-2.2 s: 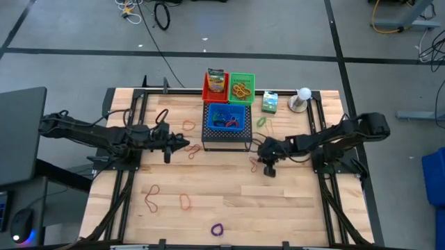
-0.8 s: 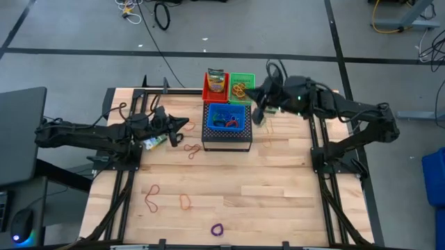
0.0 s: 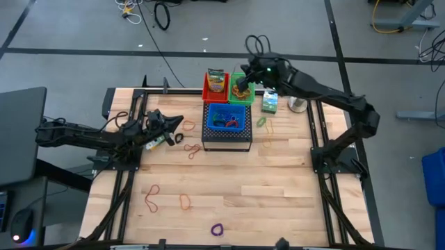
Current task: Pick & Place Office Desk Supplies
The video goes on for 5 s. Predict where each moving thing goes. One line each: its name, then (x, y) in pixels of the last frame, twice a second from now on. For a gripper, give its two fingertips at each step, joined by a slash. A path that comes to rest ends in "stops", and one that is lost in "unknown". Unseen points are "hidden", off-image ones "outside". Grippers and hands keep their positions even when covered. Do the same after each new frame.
robot's left gripper: (183, 116)/(184, 117) (182, 113)/(182, 114) (181, 112)/(181, 112) (181, 112)/(181, 112) (181, 113)/(181, 113) (181, 113)/(182, 113) (182, 114)/(182, 114) (186, 118)/(186, 118) (188, 134)/(188, 134) (173, 180)/(173, 180) (152, 204)/(153, 204)
robot's right gripper: (242, 67)/(242, 67) (239, 79)/(240, 79) (238, 83)/(245, 81) (238, 81)/(249, 82) (238, 77)/(251, 76) (238, 77)/(252, 77) (248, 83)/(263, 83) (253, 89)/(261, 84) (270, 103)/(271, 102) (272, 110)/(272, 110) (272, 111)/(272, 111)

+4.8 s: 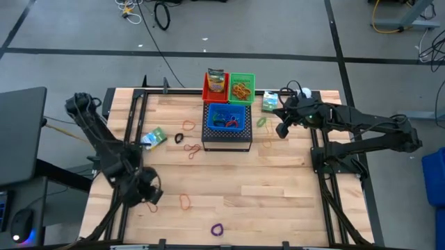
red rubber band: (152, 199) (152, 199) (152, 199) (159, 191) (189, 162) (214, 137) (222, 129) (231, 120) (234, 115) (240, 94) (240, 90)
robot's left gripper: (159, 198)/(159, 198) (144, 200)/(149, 202) (146, 198)/(151, 200) (154, 195)/(154, 196) (187, 167)/(187, 167) (217, 130)/(217, 130) (234, 119)/(234, 119) (234, 120)/(234, 120) (226, 113)/(226, 115) (205, 113)/(205, 113) (200, 111)/(200, 112)
robot's right gripper: (273, 111)/(273, 111) (271, 112)/(271, 112) (270, 111)/(270, 111) (270, 111)/(270, 110) (269, 108)/(269, 108) (259, 114)/(259, 114) (241, 128)/(243, 123) (230, 128)/(232, 122) (232, 119)/(232, 119) (240, 95)/(240, 95) (242, 84)/(242, 84)

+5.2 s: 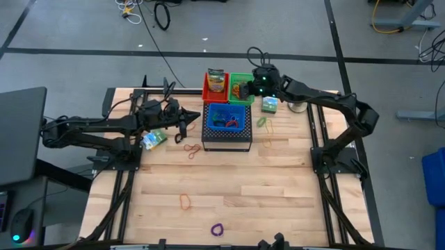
robot's left gripper: (200, 113)/(201, 114) (200, 115)/(200, 115) (201, 123)/(202, 124) (198, 145)/(198, 145) (178, 176)/(178, 177) (175, 189)/(177, 193) (180, 195)/(182, 200) (182, 195)/(185, 199) (185, 194)/(188, 200) (184, 193)/(188, 201) (185, 193)/(185, 193)
robot's right gripper: (242, 86)/(242, 86) (241, 85)/(248, 84) (253, 90)/(255, 88) (258, 112)/(258, 112) (257, 116)/(257, 115) stops

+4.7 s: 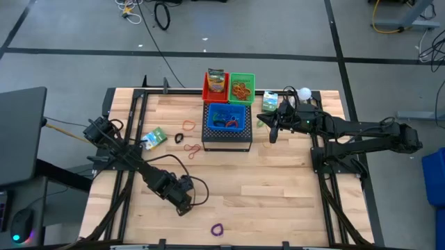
orange rubber band: hidden hidden hidden (224, 122) (226, 111) (228, 101) (237, 91) stops
robot's left gripper: (184, 192)/(187, 198) (185, 189)/(185, 189) (202, 149)/(202, 149) (225, 112)/(225, 112) (226, 109)/(226, 109) (217, 104)/(217, 107) (207, 103)/(209, 106) (206, 106)/(207, 106) stops
robot's right gripper: (257, 116)/(257, 116) (257, 116)/(257, 116) (257, 124)/(257, 124) (246, 129)/(247, 125) (220, 120)/(223, 112) (219, 111)/(219, 111) (241, 83)/(241, 83) (243, 90)/(245, 90) (240, 85)/(248, 82) (259, 79)/(260, 78) (271, 107)/(271, 107)

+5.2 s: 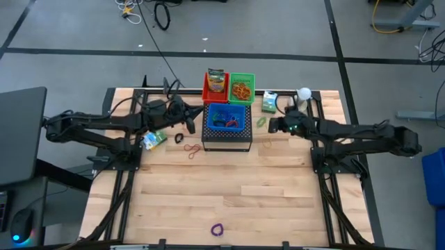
black hair tie: (179, 138) (179, 138) hidden hidden hidden hidden hidden (190, 105) (214, 110) (222, 115) (223, 117)
robot's left gripper: (205, 107)/(205, 107) (202, 130)/(202, 130) (196, 151)/(196, 152) (183, 136)/(183, 136) (176, 133)/(179, 134) (177, 136)/(178, 137) (182, 128)/(182, 128) (183, 107)/(183, 107) (212, 104)/(212, 104) (221, 109)/(222, 111) (215, 103)/(217, 109)
robot's right gripper: (271, 118)/(271, 118) (271, 129)/(272, 129) (271, 128)/(272, 128) (271, 128)/(272, 128) (271, 128)/(273, 128) (269, 127)/(270, 126) (264, 134)/(265, 133) stops

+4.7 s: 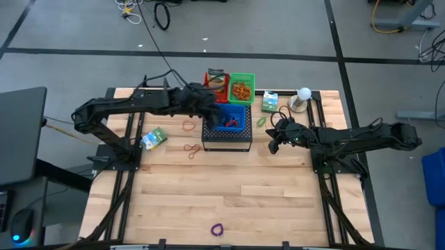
small green and blue box: (154, 139) (154, 139) (154, 139) (155, 139) (156, 140) (159, 144) (174, 162) (184, 176) (184, 178) (185, 178) (199, 183)
robot's left gripper: (220, 108)/(222, 111) (204, 112)/(205, 115) (169, 137)/(170, 138) (159, 139)/(164, 143) (155, 143)/(159, 147) (160, 146)/(160, 146) (174, 171)/(174, 171) (201, 178)/(201, 178) (192, 176)/(193, 177) (172, 173)/(172, 173) (193, 193)/(193, 193)

